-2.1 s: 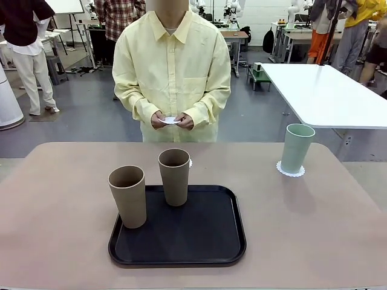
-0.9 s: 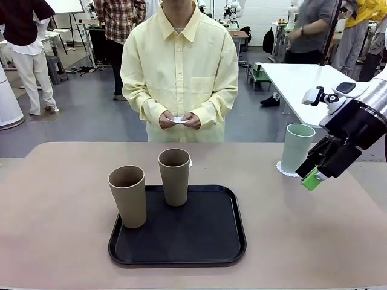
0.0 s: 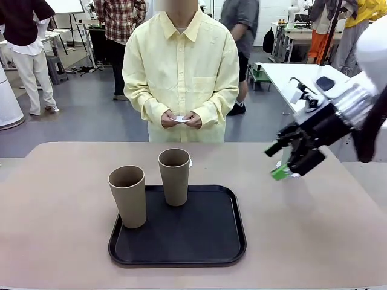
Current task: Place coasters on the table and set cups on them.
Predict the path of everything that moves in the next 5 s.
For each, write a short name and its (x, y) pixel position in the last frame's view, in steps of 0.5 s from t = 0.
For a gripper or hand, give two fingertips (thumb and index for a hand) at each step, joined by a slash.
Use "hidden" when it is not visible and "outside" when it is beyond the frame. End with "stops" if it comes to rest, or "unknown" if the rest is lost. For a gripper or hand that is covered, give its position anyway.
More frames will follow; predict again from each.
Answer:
robot's right gripper: (272, 157)/(278, 177) (227, 155)/(228, 176) (218, 152)/(216, 170) (218, 153)/(216, 171) (220, 157)/(218, 172) (210, 159)/(212, 174) (207, 164)/(210, 180) (209, 163)/(211, 179) (207, 164)/(209, 180) (197, 168)/(199, 186) (188, 170)/(191, 189)

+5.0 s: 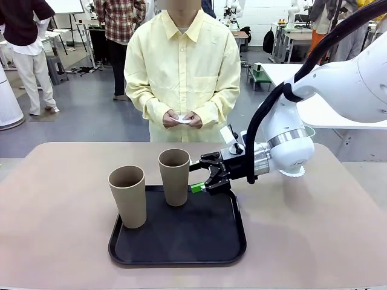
brown cup: (175, 177) (175, 177) (174, 177) (172, 177) (171, 178) (171, 178) (171, 171) (171, 159) (172, 136) (173, 131) (173, 135)
robot's right gripper: (188, 170)/(191, 189) (186, 173)/(189, 192) (181, 176)/(184, 194) (178, 178)/(181, 197) (173, 179)/(176, 198) (169, 178)/(170, 196) (163, 186)/(164, 192) (166, 171)/(166, 186) (171, 138)/(168, 151) (172, 138)/(168, 151) (172, 144)/(171, 156)

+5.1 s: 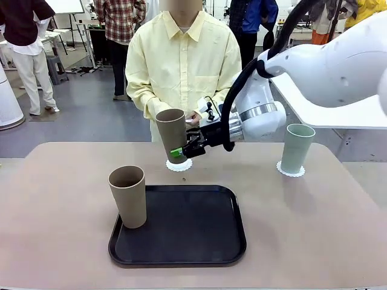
brown cup: (173, 136) (177, 123) (178, 119) (178, 123) (178, 130) (178, 137) (178, 140) (178, 143) (177, 143) stops
robot's right gripper: (172, 143)/(171, 155) (177, 127)/(175, 136) (177, 127)/(175, 135) (174, 129)/(173, 138) (173, 135)/(175, 146) (174, 143)/(176, 153) (174, 146)/(176, 156) (174, 148)/(176, 157) (174, 149)/(175, 158) (175, 150)/(177, 160) (177, 153)/(178, 164)

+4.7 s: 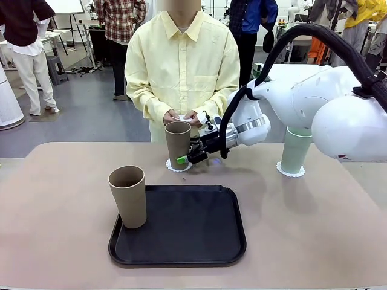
robot's right gripper: (175, 151)/(177, 162) (178, 154)/(179, 165) (185, 152)/(186, 163) (202, 147)/(201, 158) (233, 126)/(223, 140) (251, 132)/(236, 148) (245, 134)/(230, 149) (246, 133)/(231, 149) (251, 132)/(235, 148) (314, 158)/(289, 166) (322, 161)/(296, 168)

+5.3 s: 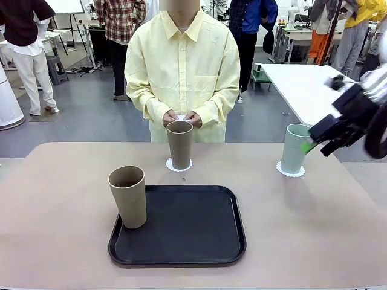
white paper coaster: (182, 119) (182, 120) (182, 120) (182, 121) (138, 142) (93, 163) (75, 174) stops
hand on the left: (178, 118)/(180, 123) (178, 119)/(180, 124) (178, 120)/(180, 124) (177, 120)/(180, 124) (134, 139)/(132, 141) (91, 158)/(84, 157) (73, 170)/(63, 167) (114, 145)/(107, 149) (162, 119)/(163, 126) (180, 110)/(184, 117) (181, 113)/(185, 119)
hand on the right: (185, 118)/(185, 123) (186, 119)/(185, 124) (186, 120)/(185, 124) (187, 120)/(186, 124) (185, 115)/(181, 120) (183, 110)/(177, 115) (182, 108)/(175, 113) (180, 108)/(173, 113) (175, 109)/(171, 115) (172, 110)/(170, 116) (174, 114)/(171, 119)
robot's left gripper: outside outside outside outside outside outside outside outside outside/(1, 163) (30, 135)/(23, 141) (53, 172)/(44, 157)
robot's right gripper: (323, 154)/(303, 151) (357, 152)/(358, 137) (376, 166)/(384, 146) (382, 176)/outside stops

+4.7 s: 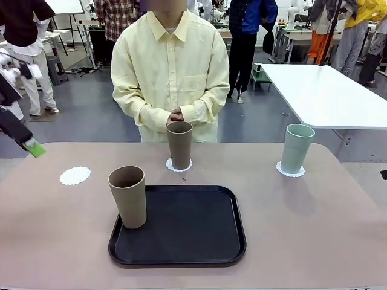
hand on the left: (180, 110)/(183, 117) (183, 115)/(186, 120) (186, 122)/(190, 129) (190, 129)/(194, 137) (192, 130)/(198, 140) (189, 133)/(194, 140) stops
hand on the right: (172, 111)/(169, 117) (175, 115)/(172, 120) (179, 121)/(176, 128) (183, 127)/(181, 135) (184, 130)/(183, 138) stops
robot's left gripper: (41, 153)/(32, 148) (55, 174)/(46, 157) (53, 173)/(45, 158) (66, 175)/(76, 151) (85, 189)/(99, 166) (84, 190)/(97, 167) (86, 191)/(99, 168) (86, 197)/(101, 175) (101, 206)/(113, 185) (107, 205)/(119, 184) (113, 210)/(127, 188)

